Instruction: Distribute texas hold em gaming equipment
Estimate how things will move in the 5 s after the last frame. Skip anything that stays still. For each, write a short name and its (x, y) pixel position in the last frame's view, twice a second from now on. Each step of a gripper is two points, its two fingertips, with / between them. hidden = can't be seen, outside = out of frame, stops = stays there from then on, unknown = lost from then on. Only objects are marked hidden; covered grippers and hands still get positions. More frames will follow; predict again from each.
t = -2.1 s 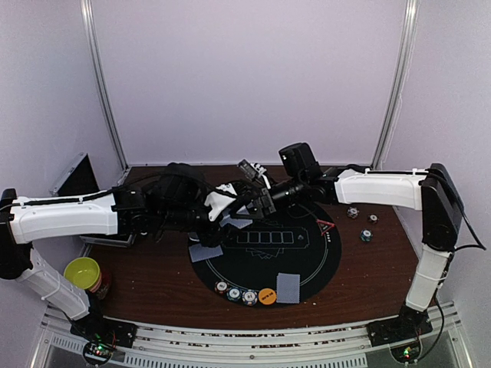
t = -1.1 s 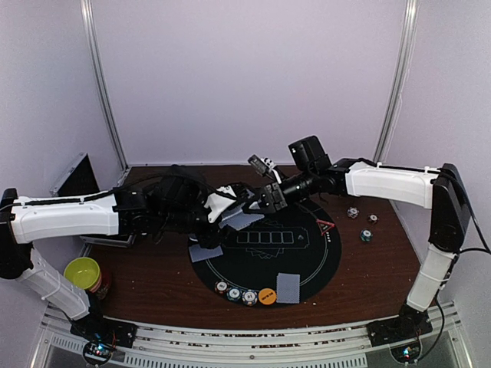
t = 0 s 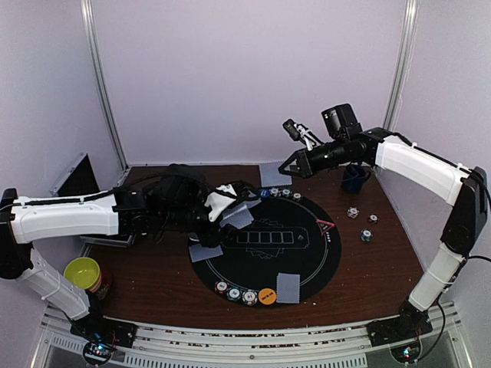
blue-backed card deck: (236, 215) (224, 222) (205, 221) (199, 219) (196, 217) stops
five of spades card: (275, 174) (260, 192) hidden hidden hidden hidden hidden hidden (231, 228) stops
left gripper: (235, 207)/(232, 228) (223, 213)/(222, 235) (204, 212)/(205, 234) (196, 211)/(198, 232) (194, 210)/(195, 231) stops
right gripper: (279, 171)/(279, 169) (263, 191)/(261, 189) (245, 205)/(243, 202) (233, 219)/(232, 217) (229, 229)/(227, 227) (227, 233)/(226, 231) (229, 233)/(222, 229) (235, 229)/(228, 224) (247, 222)/(240, 217) (248, 229)/(244, 226) (241, 233)/(238, 231)

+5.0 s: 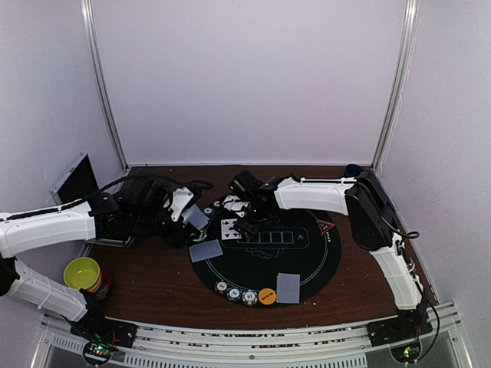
black-suit number card: hidden hidden hidden hidden hidden hidden (203, 222) (204, 224) (207, 226) (210, 225) (214, 222)
left gripper: (193, 209)/(194, 231) (193, 209)/(194, 231) (193, 209)/(194, 231) (192, 209)/(194, 230) (192, 209)/(194, 230) (194, 210)/(197, 231) (196, 212)/(199, 233) (198, 215)/(201, 235) stops
right gripper: (240, 234)/(237, 232) (239, 234)/(236, 232) (237, 235)/(234, 232) (237, 220)/(233, 215) (237, 204)/(232, 197) (222, 212)/(218, 204) (206, 220)/(204, 211) (204, 222)/(203, 216) (203, 223)/(203, 220) (211, 218)/(211, 216) (218, 214)/(218, 211)

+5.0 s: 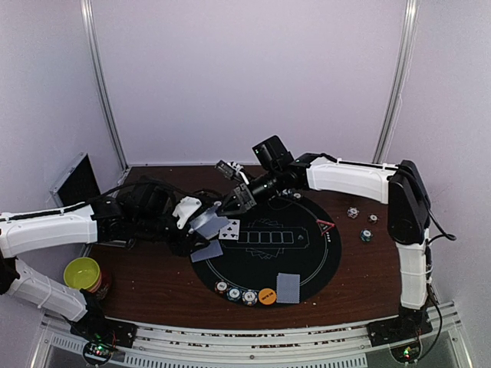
black-suit number card: (213, 223) (222, 212) (231, 201) (237, 197) (228, 219) (230, 226) hidden hidden hidden (249, 232) (249, 232)
right gripper: (217, 214)/(217, 212) (229, 210)/(228, 208) (240, 207)/(239, 205) (248, 208)/(246, 206) (239, 227)/(238, 225) (238, 235)/(236, 233) (239, 241)/(237, 238) (240, 242)/(237, 238) (244, 243)/(239, 237) (260, 230)/(255, 226) (266, 227)/(263, 224)

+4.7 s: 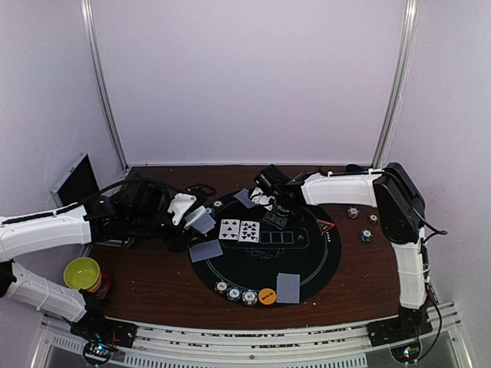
right gripper: (270, 223)/(267, 220) (262, 231)/(259, 228) (258, 232)/(255, 230) (256, 233)/(253, 231) (257, 214)/(252, 211) (259, 192)/(252, 187) (239, 195)/(234, 188) (216, 219)/(212, 209) (207, 225)/(205, 219) (203, 226)/(203, 223) (209, 223)/(209, 221)

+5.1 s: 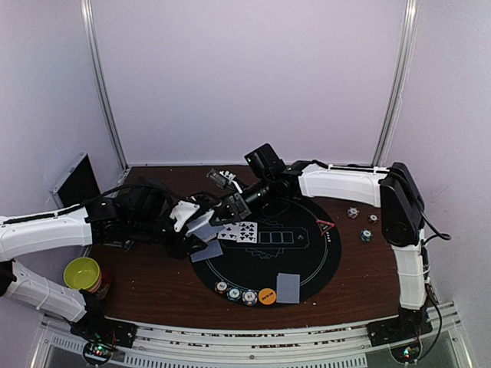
spade face card: (209, 227) (216, 222) (233, 209) (251, 197) (254, 205) (248, 220) (245, 225) hidden hidden hidden (266, 234)
right gripper: (210, 223)/(210, 221) (219, 214)/(219, 212) (240, 209)/(239, 207) (260, 204)/(259, 202) (265, 213)/(263, 211) (259, 227)/(258, 224) (257, 233)/(255, 231) (256, 239)/(254, 237) (258, 244)/(253, 239) (261, 235)/(255, 229) (302, 212)/(293, 204)

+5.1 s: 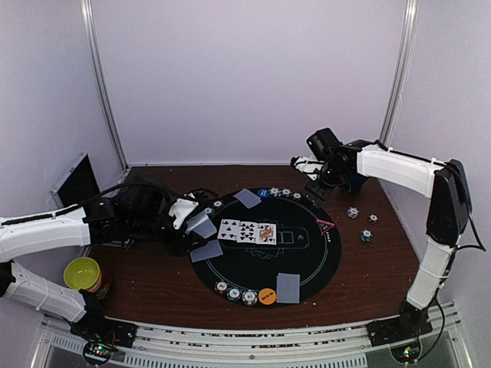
right gripper: (315, 205)/(305, 197) (322, 217)/(312, 208) (329, 228)/(319, 220) (329, 231)/(319, 223) (329, 234)/(319, 225) (329, 233)/(320, 226) (328, 233)/(321, 226) (324, 226)/(318, 220) (296, 208)/(290, 202) (274, 212)/(268, 205) (278, 216)/(272, 210)

